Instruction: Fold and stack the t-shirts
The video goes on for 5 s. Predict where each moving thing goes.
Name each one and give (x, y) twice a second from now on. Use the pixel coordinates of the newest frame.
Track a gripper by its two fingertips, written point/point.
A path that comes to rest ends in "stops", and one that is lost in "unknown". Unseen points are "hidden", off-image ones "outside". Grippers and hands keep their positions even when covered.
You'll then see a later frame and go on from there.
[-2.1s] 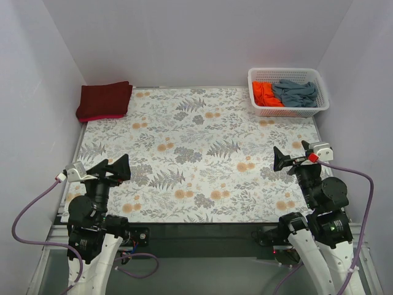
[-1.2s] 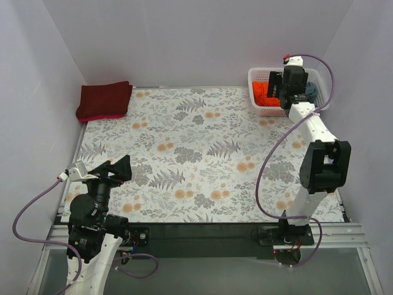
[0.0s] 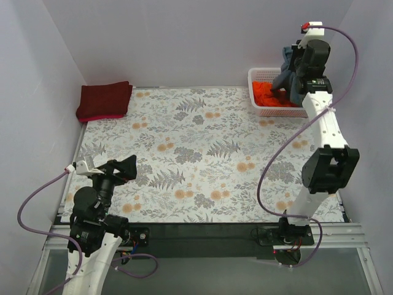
blue-grey t-shirt: (293, 79) (233, 95) (207, 120) (235, 128) (213, 152) (202, 158) (202, 158) (202, 158) (202, 158) (197, 156) (189, 153)
robot's left gripper: (115, 159)/(135, 154) (113, 159)/(132, 155) (124, 156)/(143, 153) (122, 154)/(141, 148) (121, 157)/(139, 150) (151, 160)/(168, 153) (192, 159)/(213, 162) (197, 165)/(215, 173) (183, 153)/(200, 161) (176, 158)/(182, 160) (127, 127)/(130, 126)
robot's right gripper: (296, 56)/(296, 56) (233, 51)/(233, 51) (214, 85)/(214, 85) (230, 79)/(230, 79) (167, 179)/(171, 168) (221, 153)/(234, 146) (241, 157)/(252, 156) (244, 157)/(255, 157) (237, 160)/(246, 159) (238, 169)/(244, 169) (241, 169)/(243, 169)

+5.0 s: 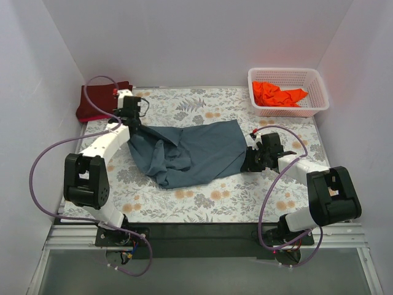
blue-grey t-shirt: (189, 153) (185, 152) (185, 152) (185, 152) (185, 152) (186, 153) (189, 154) (189, 154) (189, 151) (188, 145) (190, 149)
robot's left gripper: (123, 126)/(126, 126) (101, 143)/(115, 133) (155, 137)/(174, 130) (180, 151)/(198, 153) (176, 158)/(182, 159) (154, 153)/(155, 153) (131, 165)/(133, 164) (132, 172)/(133, 171) (140, 168)/(141, 168) (129, 115)/(130, 114) (133, 180)/(138, 167)
robot's right gripper: (241, 169)/(243, 169) (242, 171)/(249, 171) (234, 170)/(244, 168) (233, 172)/(243, 170) (233, 173)/(243, 171) (233, 172)/(243, 170) (234, 154)/(244, 153) (233, 153)/(241, 153) (241, 146)/(241, 146) (249, 117)/(249, 117) (252, 169)/(259, 170)

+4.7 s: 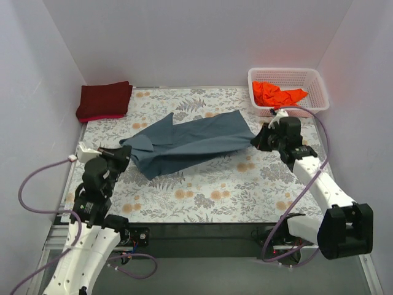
blue-grey t-shirt: (188, 143) (191, 155) (191, 155) (191, 155) (195, 144) (199, 145) (202, 146) stops
robot's left gripper: (130, 146)/(130, 145) (129, 174)/(138, 159) (141, 170)/(153, 161) (137, 171)/(148, 163) (138, 164)/(147, 159) (134, 162)/(145, 155) (158, 167)/(169, 163) (160, 172)/(168, 170) (162, 169)/(170, 167) (162, 171)/(169, 169) (159, 174)/(165, 172)
robot's right gripper: (252, 141)/(252, 141) (252, 166)/(261, 167) (228, 169)/(237, 167) (211, 159)/(218, 156) (213, 139)/(220, 138) (222, 145)/(230, 144) (227, 155)/(235, 154) stops

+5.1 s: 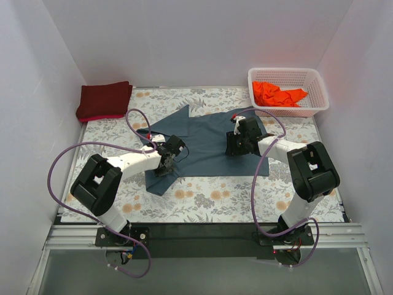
blue-grey t-shirt: (204, 147) (202, 147) (199, 148) (202, 144) (204, 144) (204, 144) (204, 144) (205, 143) (206, 139) stops
robot's left gripper: (160, 173)/(164, 172) (150, 166)/(151, 166) (114, 172)/(127, 162) (123, 177)/(139, 167) (134, 177)/(148, 169) (135, 181)/(147, 174) (139, 179)/(140, 179) (129, 158)/(130, 157) (118, 160)/(119, 159) stops
robot's right gripper: (227, 153)/(235, 152) (227, 153)/(235, 152) (227, 153)/(235, 152) (235, 144)/(242, 144) (236, 142)/(244, 143) (236, 142)/(244, 142) (236, 142)/(244, 143) (242, 150)/(253, 150) (263, 162)/(276, 165) (262, 164)/(273, 167) (259, 164)/(268, 165)

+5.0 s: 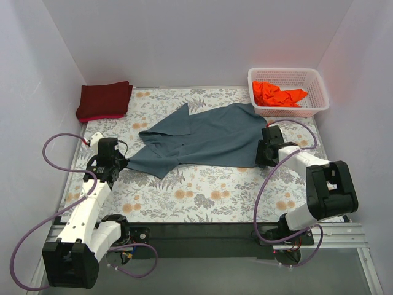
blue-grey t-shirt: (205, 140) (205, 140) (179, 127) (163, 127) (178, 170) (195, 189) (199, 185) (199, 176) (200, 177) (201, 180) (202, 182)
robot's left gripper: (121, 161)/(122, 160) (120, 159)/(121, 158) (77, 87)/(78, 86) outside (61, 55)/(63, 54) (132, 122)/(133, 122) (133, 108)/(134, 107) (126, 103)/(127, 103) (126, 110)/(127, 109) (129, 136)/(129, 135) (131, 147)/(131, 146)
robot's right gripper: (259, 164)/(267, 165) (262, 165)/(262, 165) (278, 98)/(278, 98) (317, 84)/(317, 84) (281, 92)/(281, 92) (257, 128)/(257, 128) (254, 120)/(254, 120) (256, 112)/(256, 112) (257, 117)/(257, 117) (262, 122)/(262, 122) (264, 126)/(264, 126)

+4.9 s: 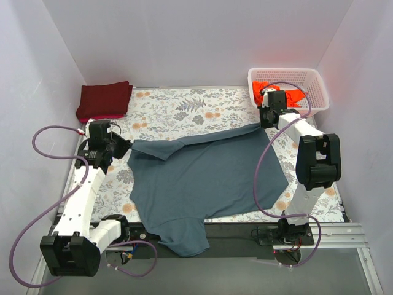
blue-grey t-shirt: (202, 182) (202, 182) (202, 183) (202, 181) (202, 177) (200, 173) (200, 175) (202, 183) stops
robot's left gripper: (130, 144)/(131, 143) (139, 166)/(139, 165) (140, 165)/(140, 164) (139, 147)/(140, 146) (131, 119)/(131, 118) (128, 99)/(129, 98) (121, 112)/(121, 111) (128, 156)/(128, 155) (133, 168)/(133, 166) (136, 176)/(137, 174) (127, 170)/(137, 152)
robot's right gripper: (264, 124)/(264, 124) (263, 132)/(263, 132) (263, 135)/(263, 135) (263, 120)/(263, 120) (261, 109)/(261, 109) (259, 110)/(259, 110) (261, 115)/(261, 115) (264, 129)/(264, 129) (265, 138)/(265, 138) (266, 141)/(267, 142) (260, 142)/(271, 144)

